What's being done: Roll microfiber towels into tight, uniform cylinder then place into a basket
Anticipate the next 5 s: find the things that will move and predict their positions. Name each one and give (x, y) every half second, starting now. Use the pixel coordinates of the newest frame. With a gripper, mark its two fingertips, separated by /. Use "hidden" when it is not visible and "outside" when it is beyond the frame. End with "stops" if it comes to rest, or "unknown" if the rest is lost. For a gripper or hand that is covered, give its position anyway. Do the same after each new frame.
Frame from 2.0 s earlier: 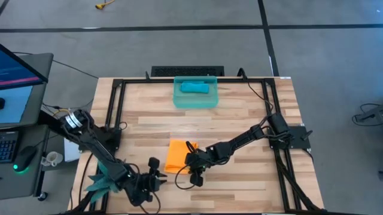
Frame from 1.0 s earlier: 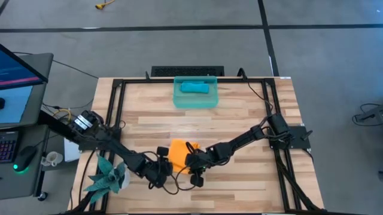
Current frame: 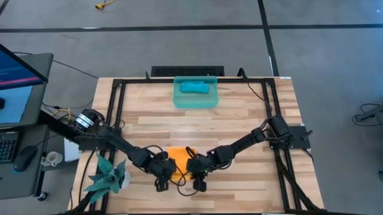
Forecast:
orange microfiber towel: (181, 164) (185, 170) (186, 170) (186, 170) (186, 168) (186, 166) (186, 165) (186, 167) (184, 171) (182, 174) (177, 174)
robot's left gripper: (169, 175)/(169, 178) (177, 170)/(177, 173) (178, 172)/(178, 175) (176, 169)/(176, 172) (174, 183)/(173, 188) (178, 176)/(176, 184) (176, 175)/(175, 179) (173, 183)/(173, 184) (170, 189)/(170, 189) (167, 187)/(167, 187) (162, 186)/(162, 186)
robot's right gripper: (193, 181)/(193, 180) (195, 186)/(195, 186) (196, 185)/(196, 185) (197, 182)/(197, 182) (196, 180)/(196, 180) (196, 180)/(196, 180) (197, 181)/(197, 181) (197, 190)/(197, 190) (197, 195)/(197, 195) (194, 192)/(194, 191) (193, 194)/(194, 189)

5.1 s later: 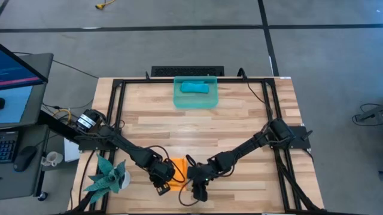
orange microfiber towel: (175, 174) (174, 173) (176, 171) (173, 168) (171, 167) (171, 167) (171, 166) (178, 162) stops
robot's left gripper: (161, 185)/(162, 186) (163, 184)/(163, 185) (165, 183)/(165, 183) (164, 183)/(165, 183) (164, 183)/(165, 183) (160, 181)/(160, 181) (159, 178)/(159, 178) (167, 173)/(167, 174) stops
robot's right gripper: (192, 194)/(193, 188) (185, 198)/(182, 193) (187, 194)/(186, 190) (181, 182)/(181, 180) (177, 178)/(177, 175) (184, 186)/(184, 183) (192, 185)/(191, 182) (191, 185)/(190, 182) (188, 186)/(185, 177) (188, 179)/(185, 170) (187, 175)/(186, 166)

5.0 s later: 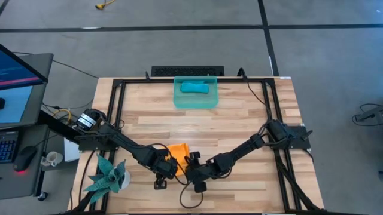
orange microfiber towel: (178, 160) (178, 161) (179, 164) (180, 167) (181, 170) (181, 170) (181, 170) (182, 170) (182, 169) stops
robot's left gripper: (167, 174)/(167, 174) (167, 173)/(167, 174) (167, 173)/(167, 174) (166, 173)/(165, 176) (164, 176)/(163, 181) (170, 185)/(168, 189) (170, 175)/(170, 178) (172, 171)/(172, 173) stops
robot's right gripper: (187, 175)/(186, 166) (188, 171)/(188, 170) (187, 185)/(188, 185) (188, 186)/(188, 186) (188, 186)/(188, 185) (188, 186)/(189, 185) (188, 186)/(189, 186) (188, 187)/(189, 187) (188, 189)/(190, 185) (197, 180)/(199, 173) (190, 189)/(189, 182)

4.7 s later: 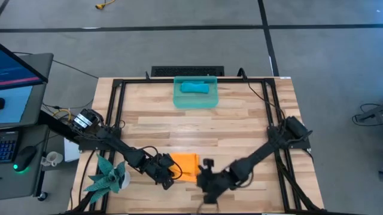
robot's left gripper: (171, 174)/(172, 175) (172, 174)/(173, 175) (172, 174)/(173, 175) (173, 174)/(173, 175) (173, 176)/(173, 177) (172, 176)/(173, 180) (173, 175)/(173, 181) (179, 177)/(179, 183) (178, 173)/(179, 178) (176, 175)/(177, 180) (175, 175)/(176, 181)
robot's right gripper: (195, 184)/(195, 176) (192, 190)/(190, 183) (192, 182)/(191, 175) (189, 175)/(192, 170) (190, 176)/(192, 170) (189, 176)/(192, 170) (189, 176)/(191, 171) (189, 176)/(191, 171) (188, 177)/(191, 171) (190, 178)/(192, 170) (197, 186)/(196, 178)

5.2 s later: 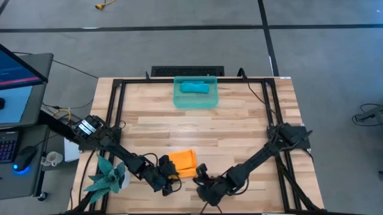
orange microfiber towel: (182, 164) (182, 164) (182, 164) (182, 167) (181, 175) (181, 180) (181, 180) (181, 179) (181, 179) (182, 181) (182, 185)
robot's left gripper: (175, 175)/(176, 181) (175, 175)/(176, 181) (175, 176)/(176, 181) (173, 175)/(173, 181) (164, 175)/(164, 181) (169, 185)/(168, 191) (172, 184)/(171, 190) (174, 185)/(172, 192) (174, 182)/(172, 189) (173, 183)/(172, 184) (169, 189)/(169, 190)
robot's right gripper: (197, 187)/(194, 180) (195, 178)/(192, 170) (194, 174)/(193, 166) (192, 176)/(192, 175) (193, 191)/(193, 190) (193, 191)/(193, 191) (192, 191)/(192, 190) (191, 189)/(191, 188) (192, 190)/(192, 189) (194, 194)/(194, 194) (194, 201)/(195, 199)

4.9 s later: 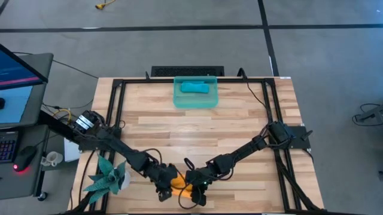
orange microfiber towel: (182, 185) (183, 186) (183, 186) (184, 186) (185, 185) (187, 182) (190, 177) (190, 177) (190, 176) (188, 174) (187, 174)
robot's left gripper: (169, 191)/(169, 191) (169, 190)/(169, 190) (168, 188)/(168, 189) (168, 188)/(169, 189) (170, 188)/(170, 188) (174, 183)/(174, 184) (177, 180)/(177, 180) (177, 180)/(178, 180) (177, 179)/(178, 182) (178, 176)/(178, 181) (179, 176)/(179, 182)
robot's right gripper: (194, 201)/(194, 200) (194, 200)/(195, 198) (197, 199)/(198, 193) (192, 207)/(191, 199) (189, 202)/(188, 197) (190, 195)/(190, 194) (194, 187)/(194, 187) (195, 178)/(195, 177) stops

